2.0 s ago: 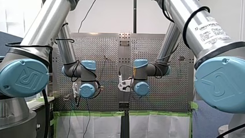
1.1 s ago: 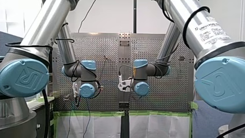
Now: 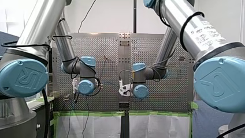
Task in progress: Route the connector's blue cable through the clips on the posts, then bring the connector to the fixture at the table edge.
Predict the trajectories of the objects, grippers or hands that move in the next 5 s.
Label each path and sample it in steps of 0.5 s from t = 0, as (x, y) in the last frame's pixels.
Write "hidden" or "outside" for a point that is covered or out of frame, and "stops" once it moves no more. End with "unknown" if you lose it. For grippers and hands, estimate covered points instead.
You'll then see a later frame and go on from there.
blue cable with connector: (87, 103) (87, 102) (88, 98) (91, 93) (90, 90) (89, 88) (88, 88) stops
robot's left gripper: (97, 82) (96, 78) (95, 71) (95, 64) (94, 61) (94, 56) (93, 57) (93, 58) (93, 58) (94, 57) (95, 59)
robot's right gripper: (133, 86) (134, 94) (131, 83) (130, 68) (132, 56) (132, 54) (132, 56) (131, 56) (132, 58) (133, 58) (135, 57)

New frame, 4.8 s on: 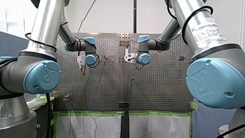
blue cable with connector: (87, 89) (86, 89) (87, 89) (92, 90) (95, 90) (95, 90) (96, 90) stops
robot's left gripper: (95, 57) (94, 58) (96, 59) (97, 60) (98, 64) (98, 64) (100, 64) (100, 58) (100, 58) (100, 58) (104, 55)

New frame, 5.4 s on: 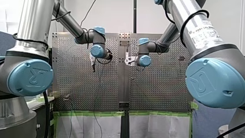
robot's left gripper: (110, 56) (116, 57) (114, 57) (114, 58) (114, 59) (112, 59) (112, 60) (113, 65) (114, 71) (115, 73) (117, 78)
robot's right gripper: (134, 62) (134, 62) (134, 62) (134, 62) (134, 62) (134, 62) (134, 63) (136, 67) (139, 73) (140, 75) (144, 78)

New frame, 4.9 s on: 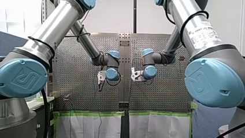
robot's left gripper: (116, 77) (118, 79) (117, 79) (119, 80) (120, 80) (120, 79) (120, 79) (121, 81) (120, 78) (119, 78) (122, 78)
robot's right gripper: (143, 78) (149, 79) (153, 81) (155, 81) (158, 80) (160, 80) (161, 79) (161, 79) (162, 78) stops

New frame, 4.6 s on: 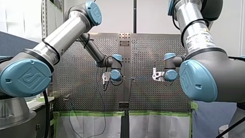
robot's left gripper: (119, 78) (122, 79) (128, 81) (128, 81) (129, 82) (129, 79) (130, 79) (131, 79) (133, 79) (133, 79) (132, 82)

